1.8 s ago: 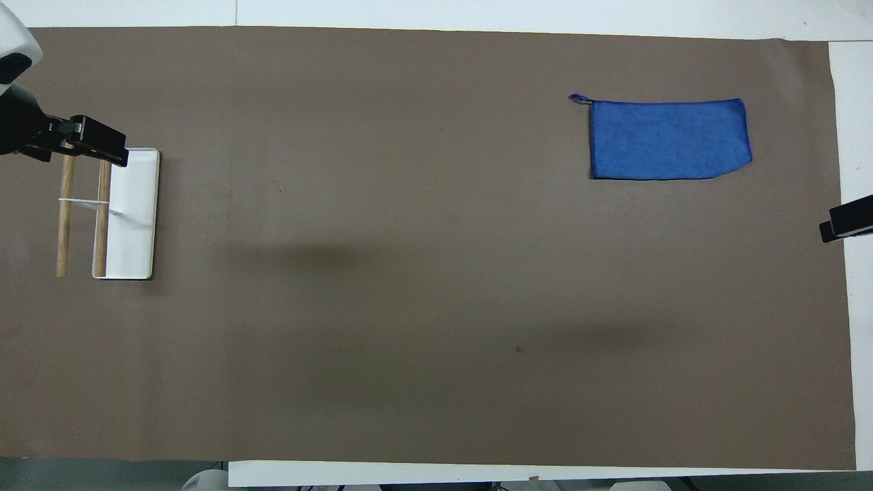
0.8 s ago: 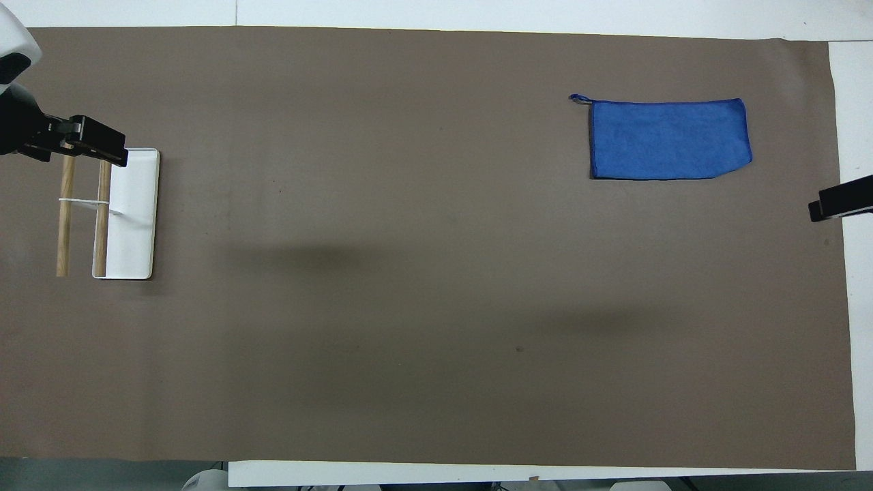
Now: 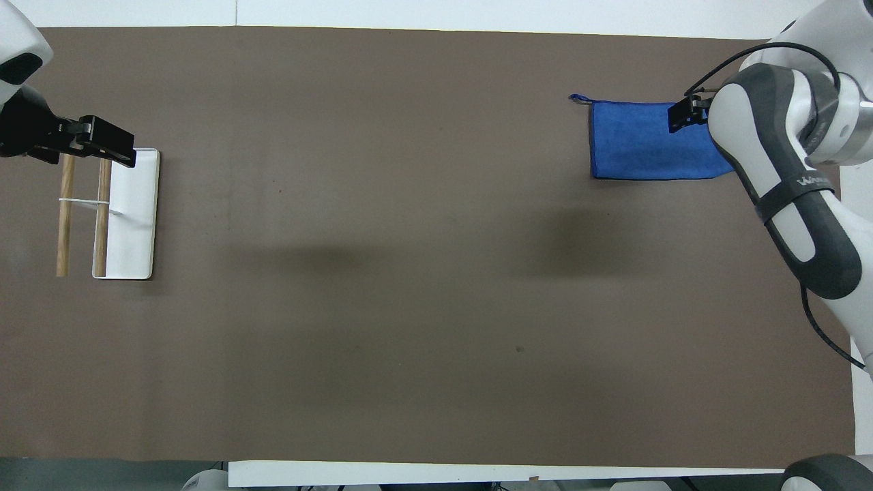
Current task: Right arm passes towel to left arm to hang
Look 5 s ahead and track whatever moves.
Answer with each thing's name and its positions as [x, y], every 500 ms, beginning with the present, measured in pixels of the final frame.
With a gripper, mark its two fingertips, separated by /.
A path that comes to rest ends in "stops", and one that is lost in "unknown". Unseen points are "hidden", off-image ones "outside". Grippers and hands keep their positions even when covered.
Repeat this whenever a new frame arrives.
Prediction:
blue towel: [670, 139] [670, 139] [670, 139] [668, 140] [657, 146] [621, 158] [545, 179] [447, 200] [377, 206] [322, 206] [325, 203]
robot's left gripper: [125, 160]/[53, 157] [125, 160]/[53, 158] [114, 159]/[42, 158] [109, 160]/[37, 159] [110, 160]/[38, 160] [85, 141]/[12, 144] [86, 138]/[13, 142] [82, 151]/[10, 155] [116, 134]/[49, 156] [139, 134]/[75, 163] [139, 134]/[75, 163]
robot's right gripper: [722, 126]/[672, 128] [704, 133]/[657, 134] [695, 136]/[650, 138] [689, 140]/[651, 141] [672, 146]/[665, 147] [640, 148]/[633, 147] [563, 162]/[556, 156] [464, 186]/[458, 178] [384, 190]/[381, 181] [346, 201]/[344, 191] [348, 199]/[346, 189]

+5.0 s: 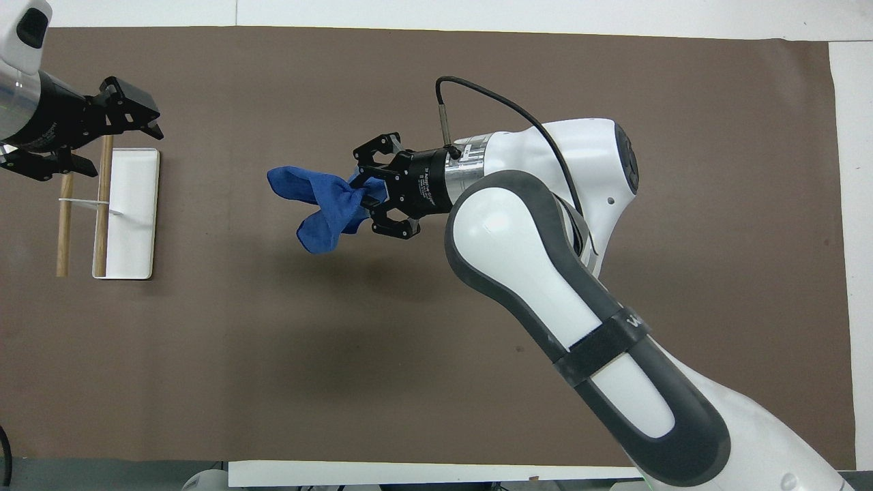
blue towel: [325, 203] [325, 203] [325, 203] [315, 206] [315, 205] [316, 205] [317, 206] [321, 206] [333, 209] [298, 183] [213, 182]
robot's left gripper: [139, 134]/[75, 163] [164, 129]/[108, 169] [227, 131]/[186, 179] [253, 135]/[231, 193] [281, 160]/[266, 204] [286, 171]/[281, 188] [285, 178]/[285, 179] [285, 178]/[285, 179] [283, 175]/[283, 177] [267, 168]/[267, 170] [189, 160]/[188, 161]
robot's right gripper: [348, 199]/[346, 189] [349, 198]/[346, 189] [349, 198]/[346, 188] [338, 201]/[335, 191] [339, 200]/[336, 190] [339, 200]/[337, 190] [339, 200]/[337, 190] [341, 198]/[339, 188] [350, 210]/[339, 172] [469, 192]/[429, 156] [619, 158]/[565, 145]

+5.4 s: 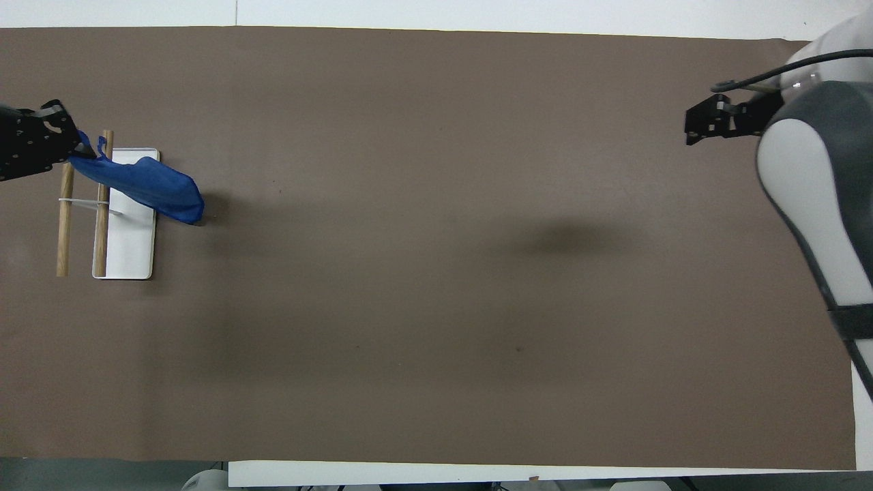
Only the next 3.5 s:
blue towel: [145, 183] [90, 178] [77, 166] [79, 168] [97, 170] stops
robot's left gripper: [86, 154]/[85, 155] [11, 148]/[10, 149] outside outside outside [24, 150]/outside [94, 143]/[31, 151] [86, 135]/[17, 142]
robot's right gripper: [762, 149]/[695, 140] outside/[837, 180] outside/[849, 198] outside/[833, 206] stops

